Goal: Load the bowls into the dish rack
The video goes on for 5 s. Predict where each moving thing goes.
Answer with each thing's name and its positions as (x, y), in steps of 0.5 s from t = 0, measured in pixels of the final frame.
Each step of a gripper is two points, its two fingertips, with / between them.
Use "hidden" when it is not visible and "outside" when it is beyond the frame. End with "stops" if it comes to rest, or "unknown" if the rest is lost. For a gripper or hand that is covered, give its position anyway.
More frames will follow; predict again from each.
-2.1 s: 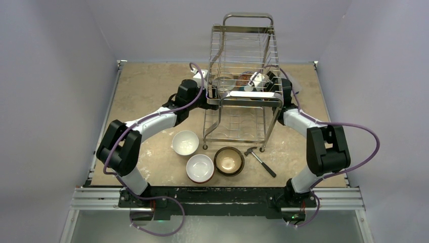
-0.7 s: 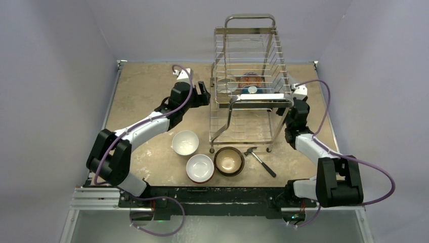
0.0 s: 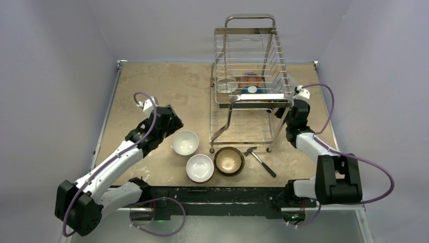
white bowl: (185, 143) (185, 143) (185, 143) (185, 143) (185, 143) (185, 141) (186, 132) (191, 117) (195, 102) (208, 100) (210, 93)
robot's left gripper: (165, 129)/(179, 120) (158, 150)/(171, 140) (170, 145)/(184, 139) (168, 143)/(183, 138) (171, 143)/(182, 139) (176, 139)/(178, 139) (175, 132)/(175, 132) (173, 109)/(173, 108) (183, 96)/(184, 96) (197, 94)/(198, 95) (199, 88)/(200, 88)
robot's right gripper: (269, 102)/(283, 107) (261, 110)/(268, 112) (261, 111)/(265, 112) (261, 111)/(265, 112) (261, 111)/(265, 112) (258, 111)/(261, 111) (255, 111)/(259, 112) stops

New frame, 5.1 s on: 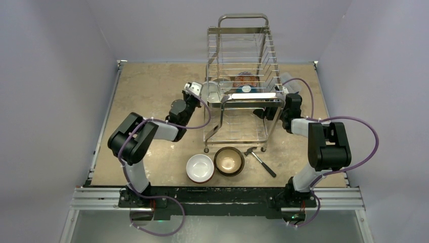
white bowl: (211, 92) (216, 90) (218, 90) (219, 89) (220, 89) (221, 89) (221, 90) (222, 91) stops
robot's left gripper: (200, 86)/(201, 87) (205, 84)/(206, 84) (207, 83)/(208, 83) (209, 83)/(210, 83) (210, 83)/(211, 83) (212, 82)/(212, 83) (214, 82)/(214, 83) (216, 82)/(217, 82) (218, 82)/(219, 83) (217, 88)/(219, 92) (208, 86)/(217, 98)

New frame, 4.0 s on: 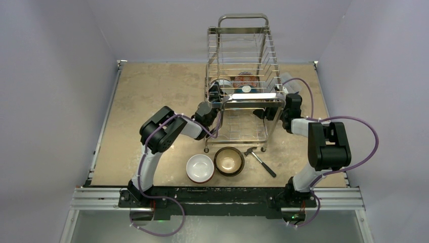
robot's left gripper: (218, 83)/(219, 83) (216, 88)/(219, 93) (208, 86)/(217, 98) (196, 91)/(208, 102) (170, 100)/(190, 104) (162, 126)/(183, 123) (172, 148)/(188, 145) (185, 157)/(196, 157) (187, 157)/(199, 158) (186, 163)/(198, 163) (190, 167)/(194, 167)

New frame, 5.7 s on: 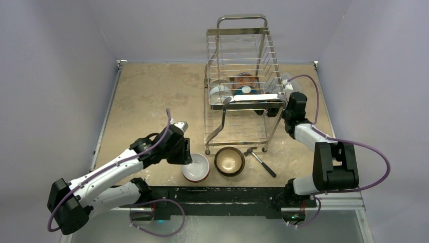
white bowl: (196, 167) (196, 167) (197, 162) (196, 156) (191, 142) (188, 129) (195, 113) (203, 95) (207, 97) (223, 107) (226, 108)
robot's left gripper: (184, 161)/(191, 161) (183, 161)/(188, 161) (185, 159)/(186, 160) (185, 154)/(186, 154) (178, 141)/(179, 141) (172, 129)/(173, 129) (180, 117)/(181, 117) (192, 94)/(193, 94) (195, 99)/(196, 99) (213, 102)/(214, 102) (216, 104)/(217, 104)
robot's right gripper: (252, 105)/(262, 105) (252, 105)/(262, 105) (252, 106)/(263, 106) (252, 105)/(263, 105) (251, 106)/(262, 105) (251, 107)/(261, 106) (258, 109)/(269, 110) (256, 116)/(262, 116) (253, 117)/(264, 117) (249, 114)/(258, 110) (239, 118)/(245, 112)

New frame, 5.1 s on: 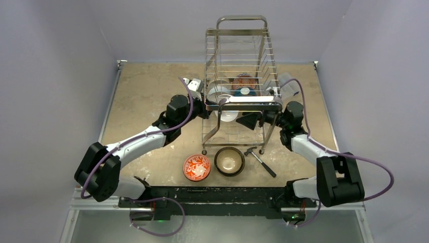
white bowl: (226, 108) (226, 108) (226, 108) (226, 108) (228, 109) (232, 111) (242, 109) (249, 107) stops
robot's left gripper: (216, 104)/(217, 104) (216, 103)/(217, 104) (217, 103)/(217, 103) (217, 103)/(218, 104) (218, 103)/(219, 104) (209, 100)/(224, 105) (204, 108)/(220, 110) (201, 115)/(213, 115) (204, 115)/(206, 115) (203, 113)/(204, 113) (197, 111)/(198, 112)
robot's right gripper: (237, 119)/(242, 113) (233, 116)/(236, 111) (230, 115)/(231, 110) (230, 111)/(233, 107) (231, 110)/(233, 107) (233, 112)/(238, 110) (245, 110)/(252, 108) (250, 109)/(257, 106) (252, 110)/(260, 107) (251, 110)/(259, 107) (246, 111)/(255, 107)

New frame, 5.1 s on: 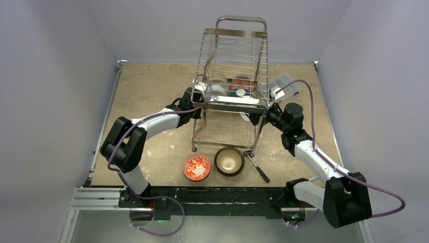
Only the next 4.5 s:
white bowl: (249, 109) (252, 110) (250, 109) (249, 109) (245, 111) (240, 111) (237, 111) stops
robot's left gripper: (195, 110)/(198, 111) (185, 103)/(203, 108) (188, 103)/(207, 110) stops
robot's right gripper: (246, 111)/(255, 106) (248, 112)/(257, 105) (246, 113)/(254, 105) (246, 113)/(253, 104) (242, 117)/(246, 106) (239, 120)/(243, 109) (239, 119)/(241, 108) (238, 119)/(240, 107) (238, 117)/(241, 106) (238, 117)/(244, 99)

